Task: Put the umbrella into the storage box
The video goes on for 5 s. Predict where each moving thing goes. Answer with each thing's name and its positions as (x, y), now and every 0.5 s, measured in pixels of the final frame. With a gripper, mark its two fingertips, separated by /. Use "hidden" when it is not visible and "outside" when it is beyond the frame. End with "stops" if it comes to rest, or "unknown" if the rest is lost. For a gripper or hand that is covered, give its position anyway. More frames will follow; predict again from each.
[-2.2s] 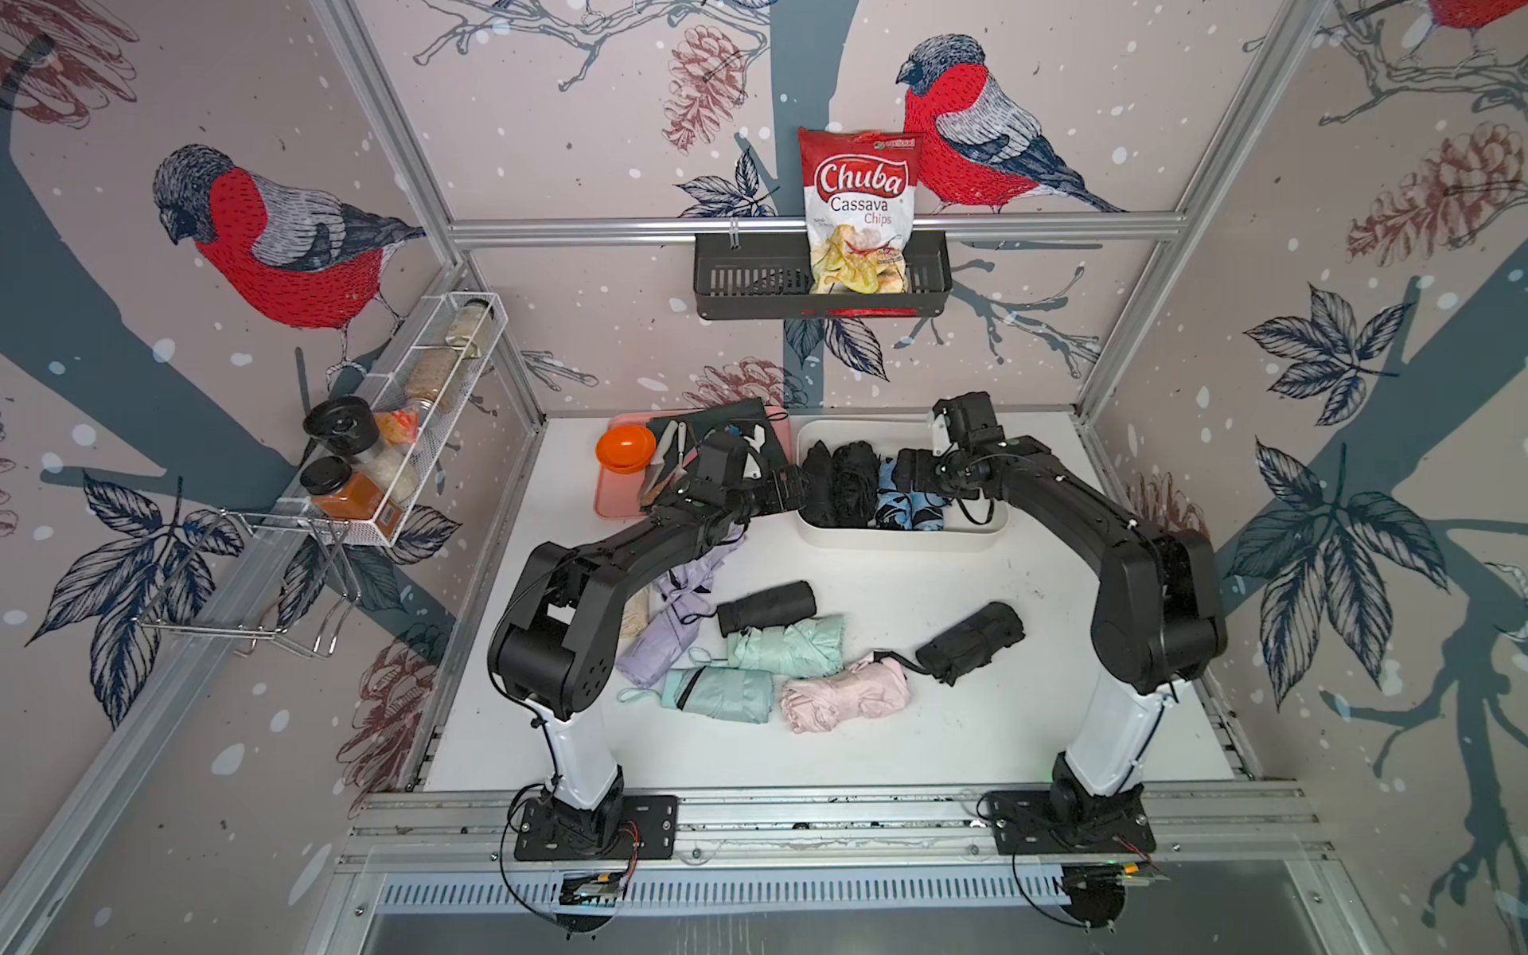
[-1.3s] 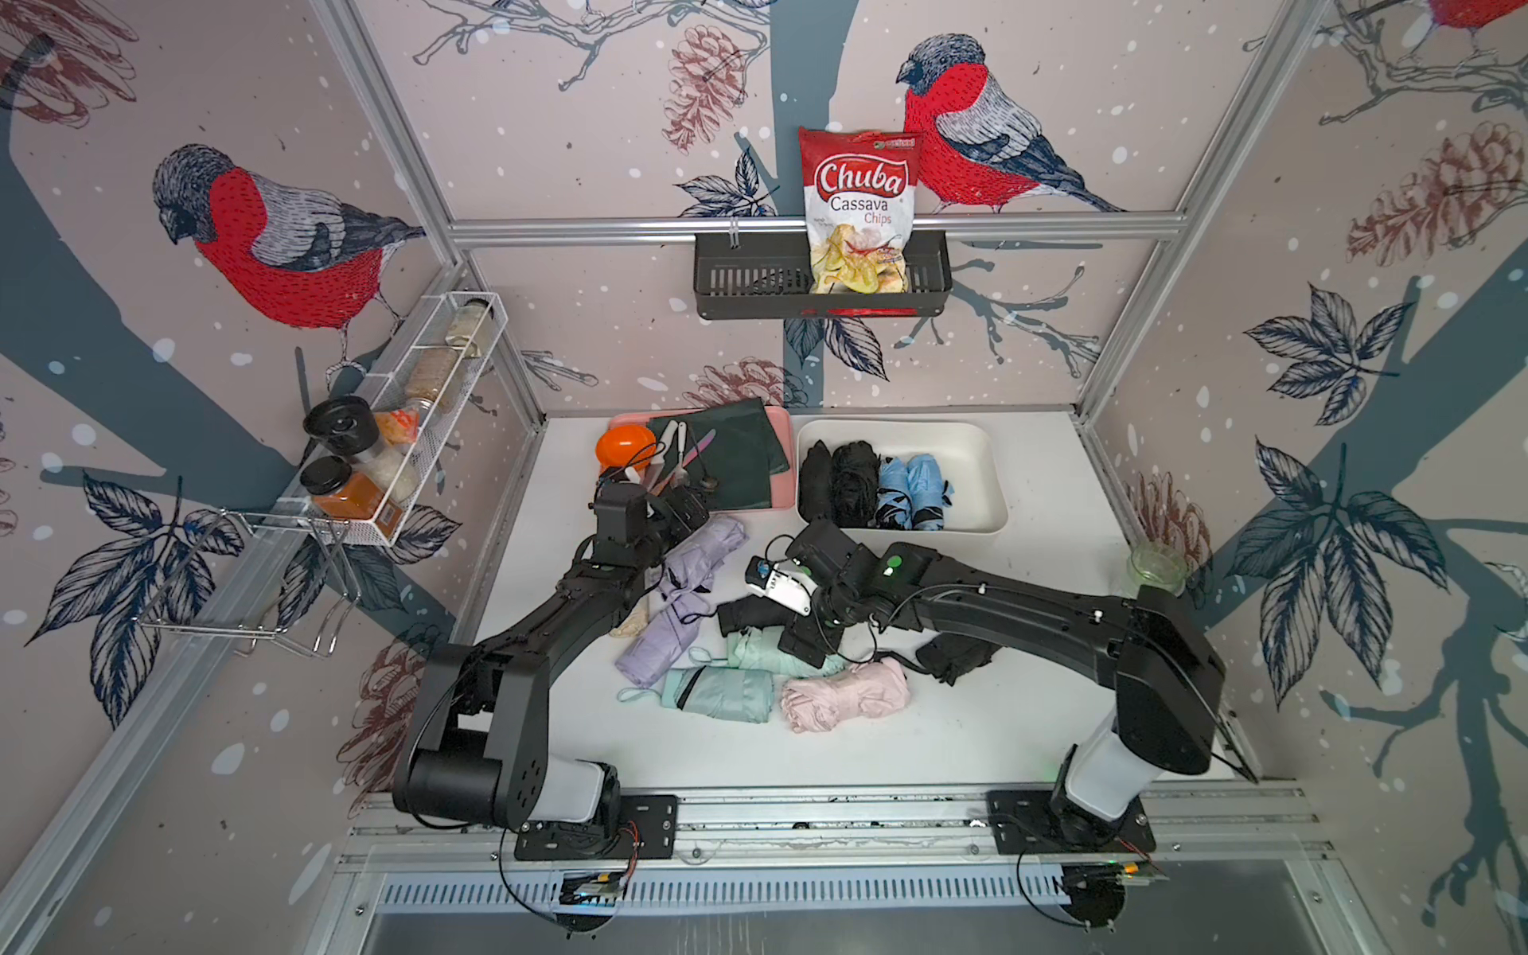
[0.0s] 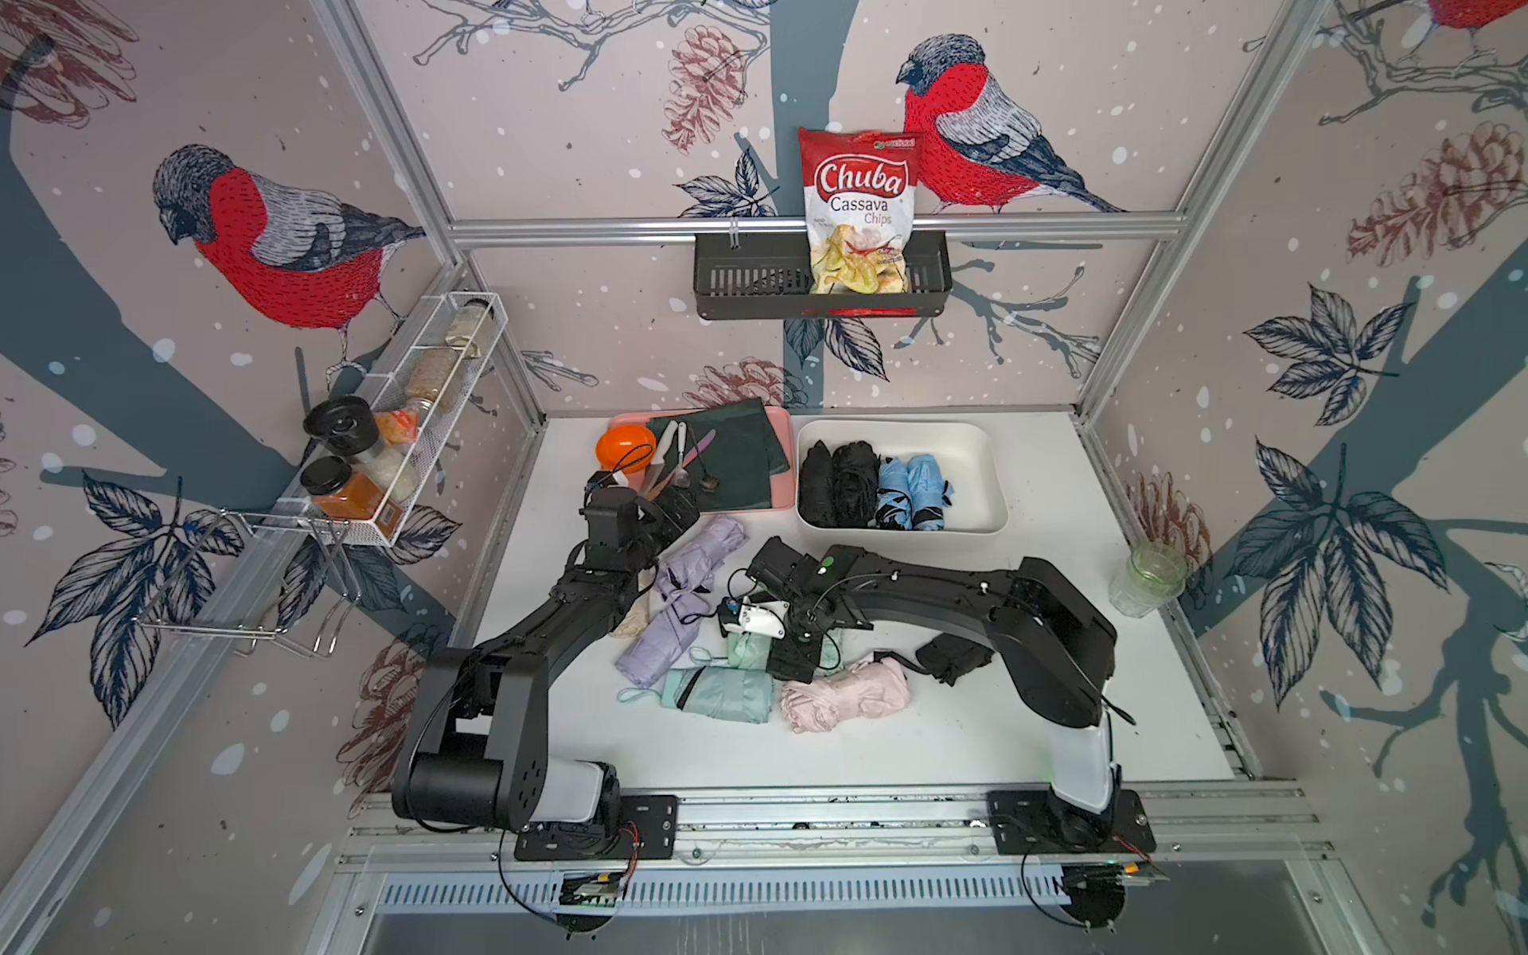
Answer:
mint green folded umbrella: (786, 647) (781, 642) (785, 621) (822, 569) (920, 474) (966, 467) (964, 480) stops
robot's left gripper: (657, 525)/(693, 492) (659, 525)/(694, 492) (662, 522)/(697, 490) (657, 511)/(693, 480) (710, 496)/(748, 475) (765, 494)/(802, 479) (769, 495)/(805, 480) (769, 496)/(805, 480) (769, 496)/(806, 480) (763, 496)/(801, 480) (688, 502)/(728, 479)
robot's right gripper: (778, 678)/(787, 628) (777, 669)/(786, 626) (773, 645)/(780, 618) (798, 586)/(813, 562) (920, 467)/(947, 464) (954, 458)/(979, 460) (945, 476)/(970, 479) (936, 477)/(975, 483) (936, 485)/(969, 492) (927, 474)/(965, 481) (841, 516)/(882, 500)

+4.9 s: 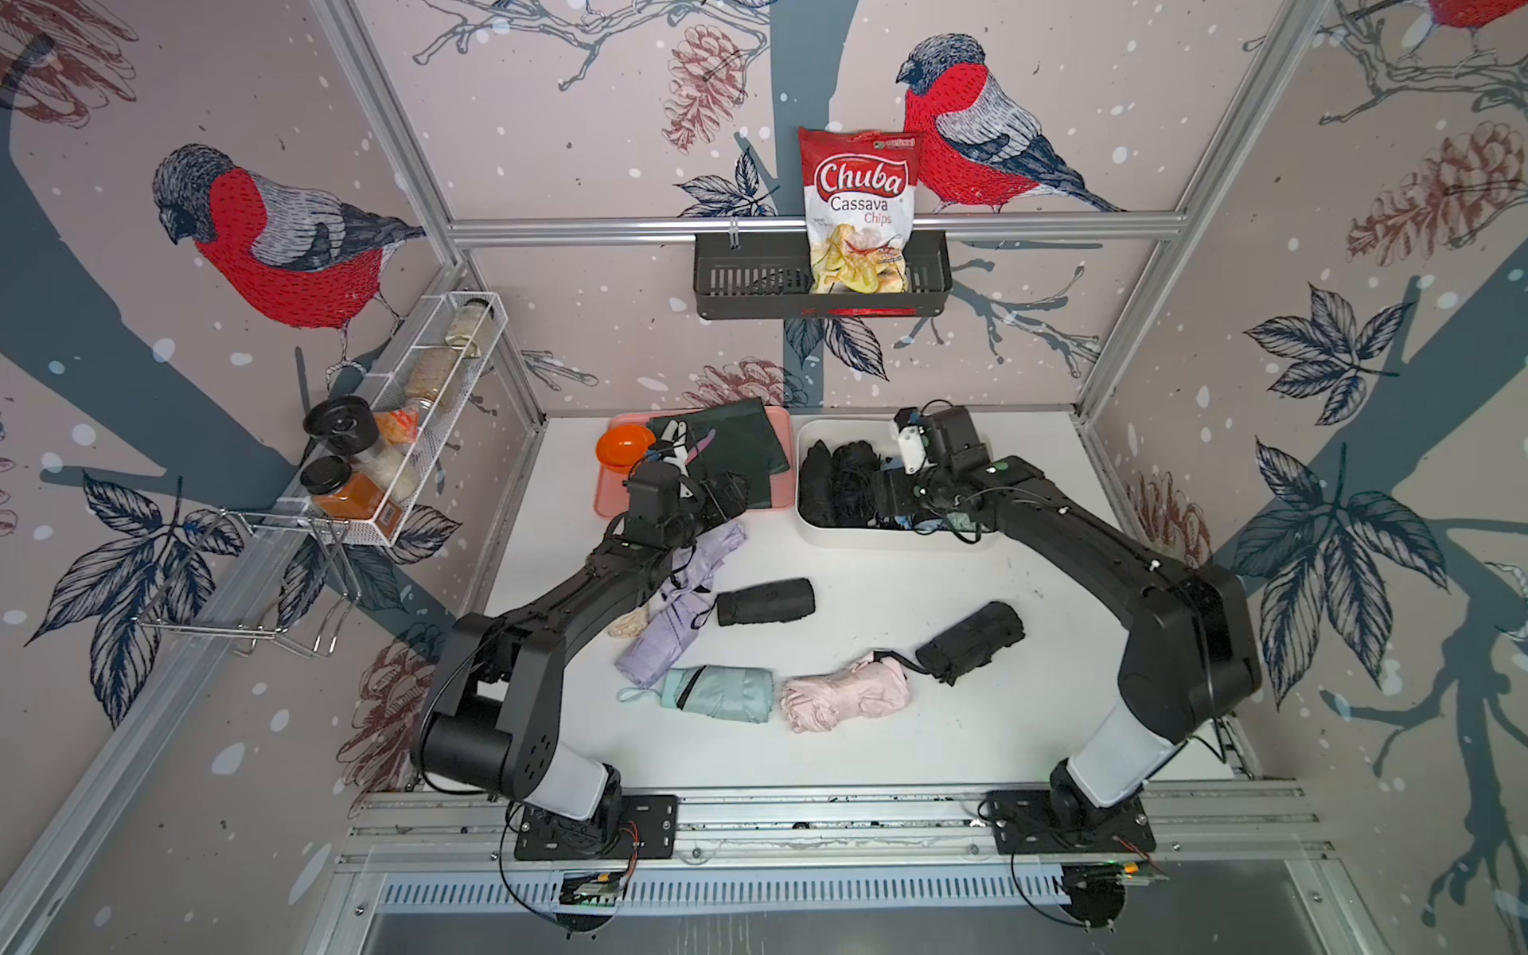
teal folded umbrella with dark band: (716, 692) (716, 692) (716, 692) (716, 692) (719, 683) (763, 606) (889, 494) (894, 492) (900, 490) (892, 489) (886, 489)
robot's left gripper: (708, 501)/(748, 480) (622, 519)/(667, 488) (586, 537)/(632, 499) (588, 537)/(634, 499) (591, 537)/(636, 499) (594, 531)/(640, 494) (649, 513)/(695, 487) (789, 474)/(825, 463) (860, 449)/(887, 441) (876, 447)/(890, 442) (865, 457)/(874, 451)
robot's right gripper: (868, 494)/(910, 485) (762, 635)/(786, 596) (726, 707)/(742, 655) (715, 726)/(728, 668) (716, 705)/(726, 669) (749, 624)/(765, 601) (879, 497)/(904, 493) (895, 490)/(916, 489) (886, 485)/(905, 483) (872, 489)/(890, 485) (863, 483)/(905, 473)

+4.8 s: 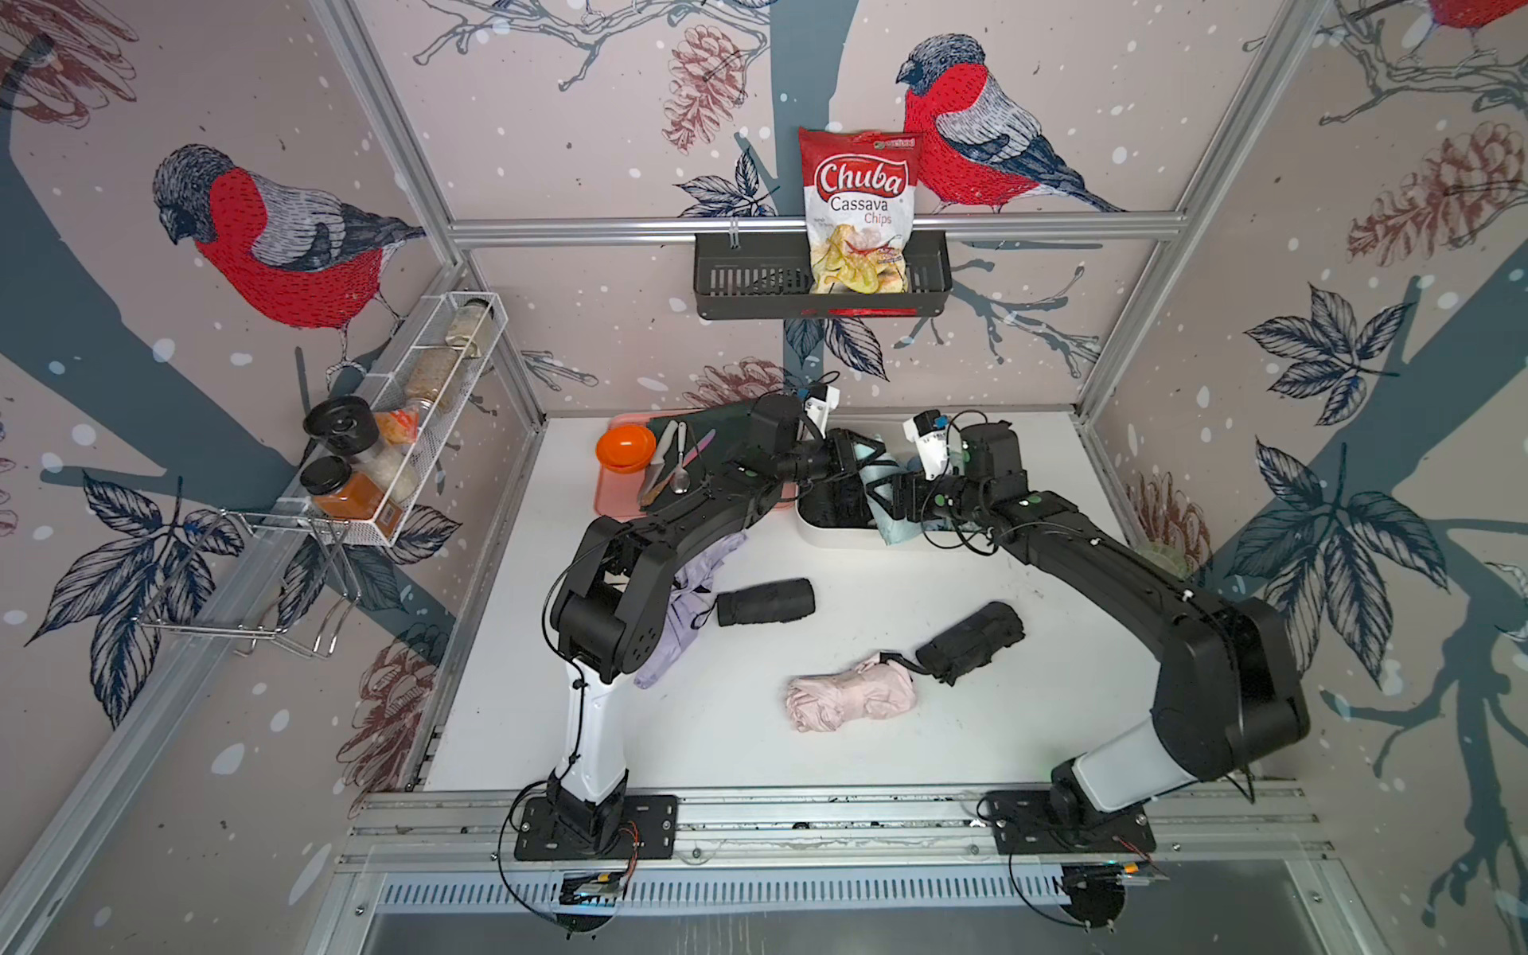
teal folded umbrella with dark band: (888, 489) (882, 489) (880, 491) (881, 492) (881, 492) (935, 482) (991, 468) (993, 471) (985, 483) stops
robot's left gripper: (874, 452)/(884, 448) (853, 451)/(863, 444) (853, 449)/(863, 441) (854, 455)/(864, 446) (839, 460)/(872, 431) (783, 446)/(812, 415) (783, 460)/(823, 441) (783, 487)/(828, 476) stops
robot's right gripper: (866, 489)/(895, 482) (855, 486)/(909, 474) (842, 503)/(894, 481) (860, 491)/(880, 483) (864, 485)/(877, 480) (925, 464)/(940, 462) (995, 468)/(1009, 469) (984, 464)/(997, 465) (981, 478)/(994, 480) (974, 479)/(985, 481) (961, 485)/(986, 489)

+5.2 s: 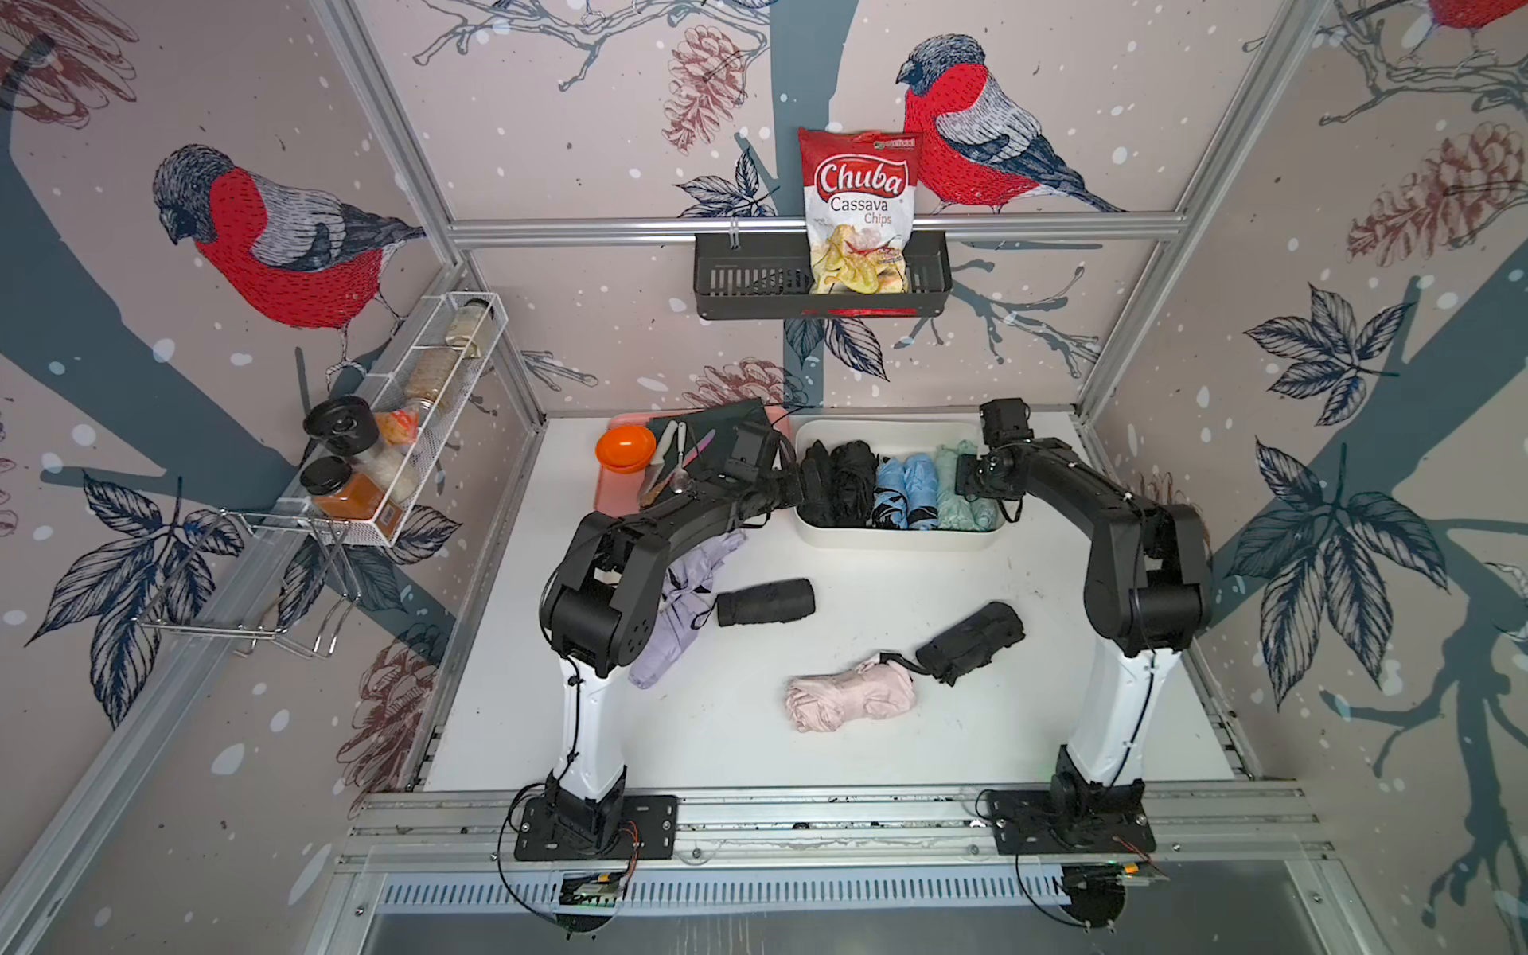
black folded umbrella with strap: (969, 640) (969, 640) (969, 640) (969, 640) (969, 640) (969, 640) (969, 640) (963, 597) (956, 544) (918, 485) (861, 454)
robot's left gripper: (779, 493)/(824, 480) (780, 491)/(825, 478) (778, 492)/(823, 478) (761, 480)/(809, 469) (728, 500)/(779, 492) (728, 506)/(779, 503) (731, 515)/(780, 511) (731, 516)/(778, 510) (726, 512)/(773, 504) (723, 500)/(769, 490) (726, 496)/(772, 485)
robot's right gripper: (959, 482)/(991, 486) (971, 477)/(990, 478) (977, 483)/(989, 484) (970, 463)/(1007, 467) (968, 556)/(1019, 573) (969, 618)/(1015, 650) (959, 626)/(998, 660) (962, 623)/(974, 633) (950, 556)/(960, 560) (908, 475)/(919, 477) (851, 438)/(861, 440)

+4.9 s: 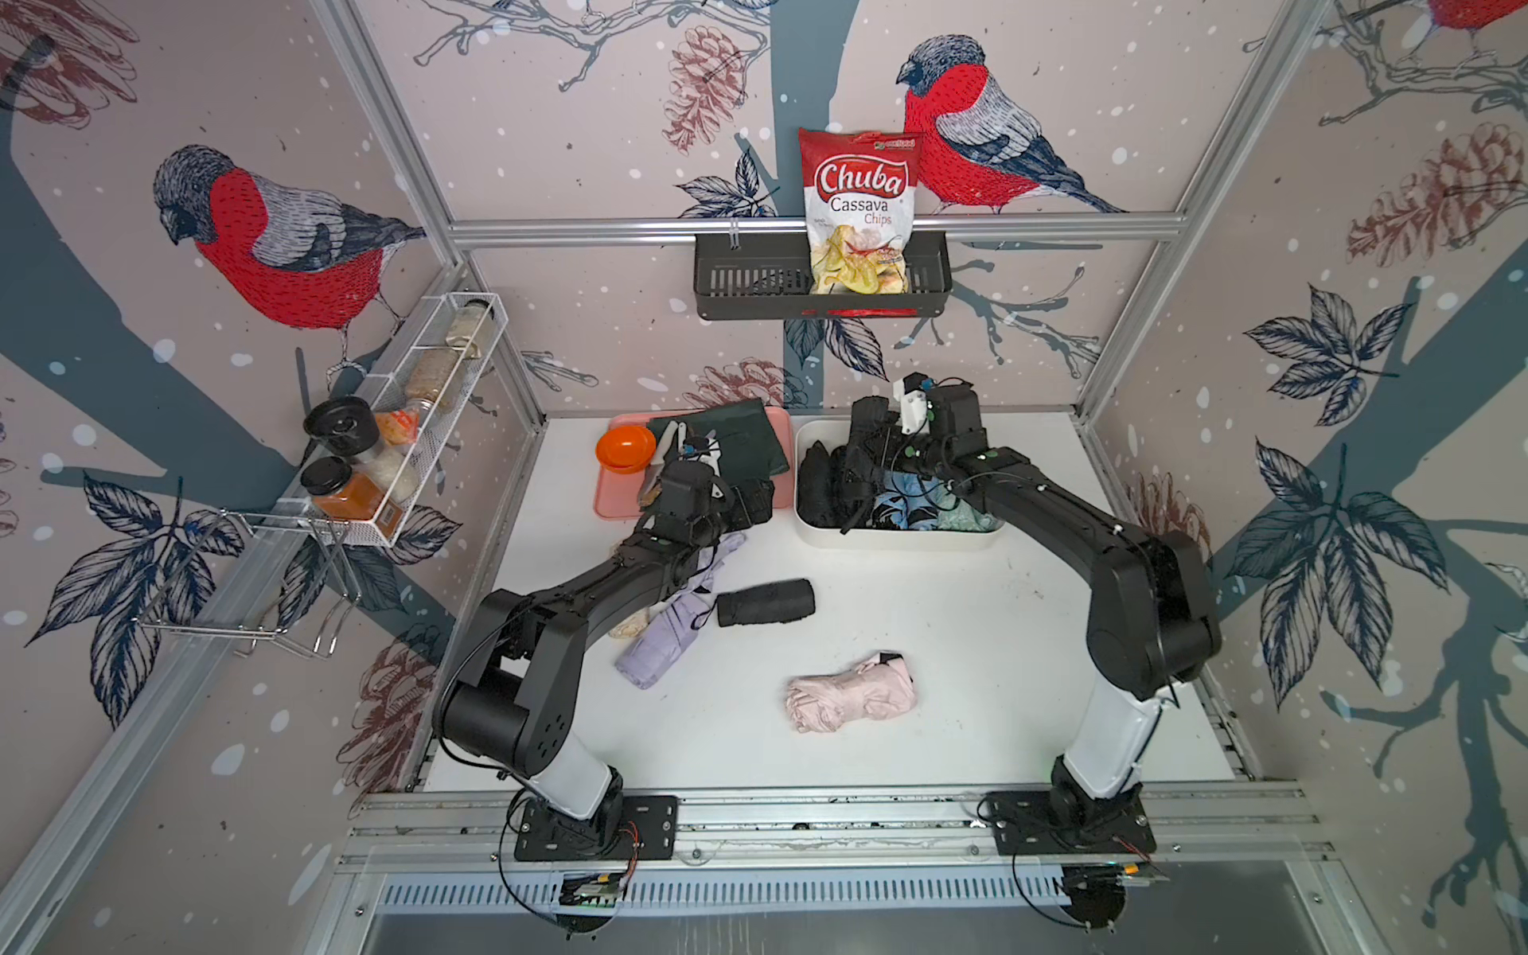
black folded umbrella with strap: (867, 454) (840, 454) (832, 442) (827, 454) (820, 467) stops
robot's left gripper: (725, 496)/(771, 485) (728, 498)/(773, 486) (735, 501)/(779, 488) (736, 501)/(779, 488) (736, 502)/(779, 489) (737, 505)/(780, 491) (740, 505)/(782, 491) (739, 501)/(782, 487) (714, 508)/(756, 490) (720, 529)/(752, 519) (740, 566)/(759, 562)
robot's right gripper: (859, 441)/(869, 442) (833, 443)/(841, 444) (824, 424)/(833, 424) (822, 443)/(831, 443) (813, 462)/(821, 463) (809, 470)/(816, 472) (806, 467)/(821, 474) (815, 462)/(839, 469) (812, 477)/(846, 473) (810, 558)/(849, 546) (806, 620)/(831, 610)

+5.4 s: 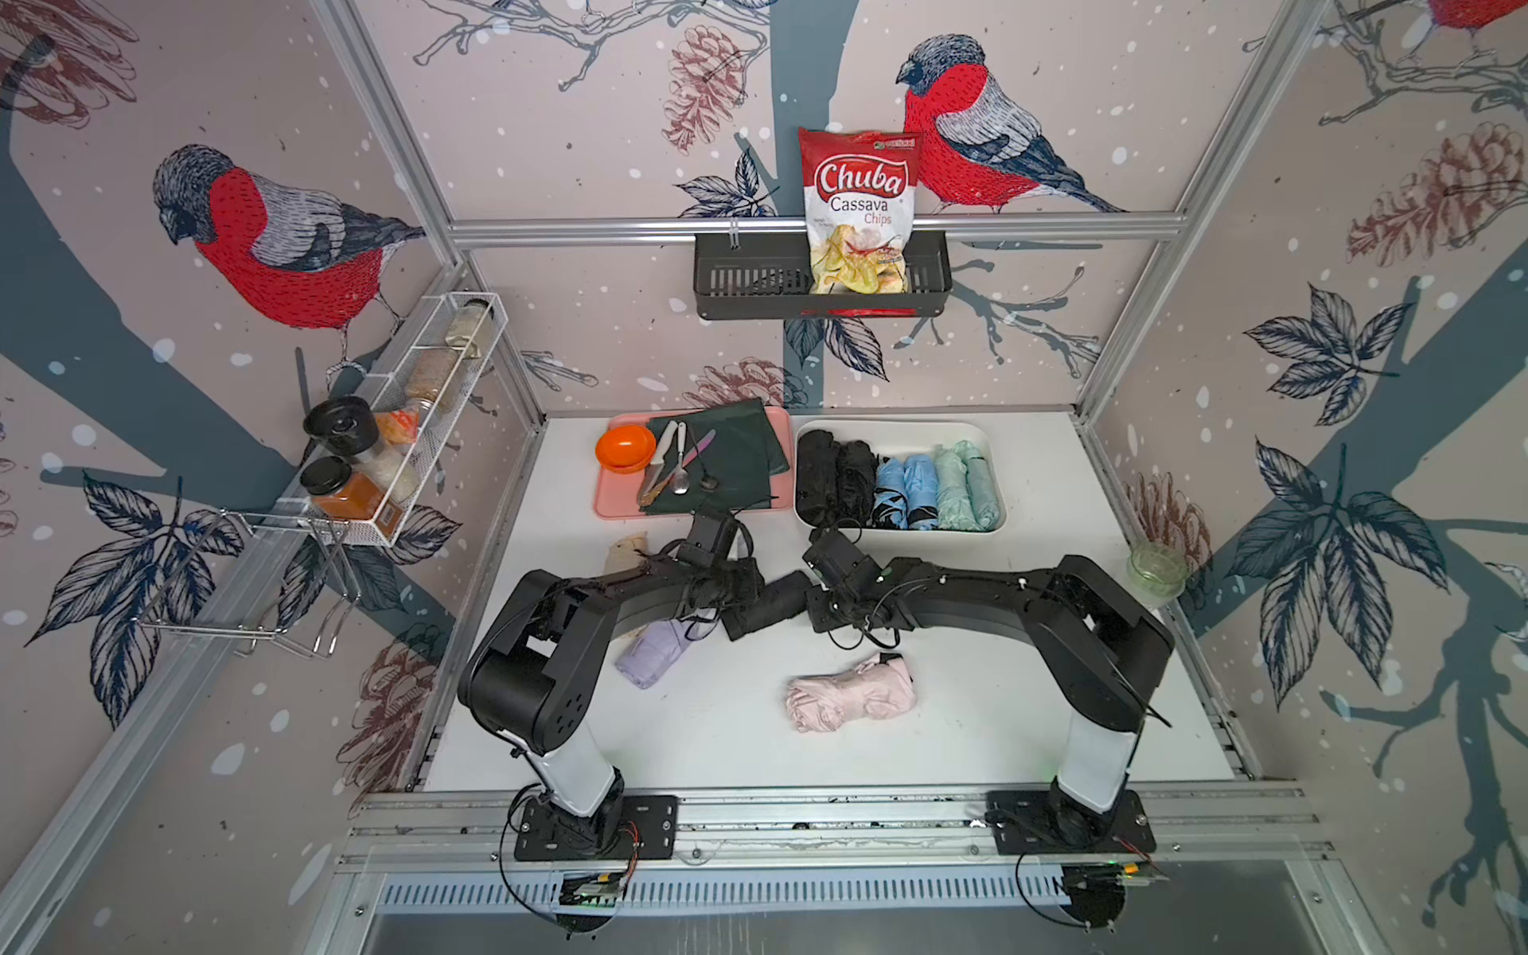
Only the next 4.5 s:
compact black sleeved umbrella: (766, 604) (791, 614) (793, 614) (788, 613) (787, 587) (807, 516) (848, 452) (855, 458) (855, 463) (853, 472)
robot's left gripper: (746, 587)/(764, 584) (740, 594)/(785, 587) (761, 606)/(814, 601) (765, 609)/(800, 608) (766, 603)/(783, 602) (780, 535)/(800, 535) (841, 433)/(860, 431) (847, 441)/(865, 440) (842, 442)/(861, 441) (845, 454)/(863, 454)
robot's right gripper: (810, 608)/(829, 603) (810, 580)/(829, 576) (876, 551)/(905, 554) (899, 543)/(931, 549) (899, 540)/(930, 546) (912, 524)/(952, 533) (926, 509)/(982, 525) (921, 509)/(976, 524) stops

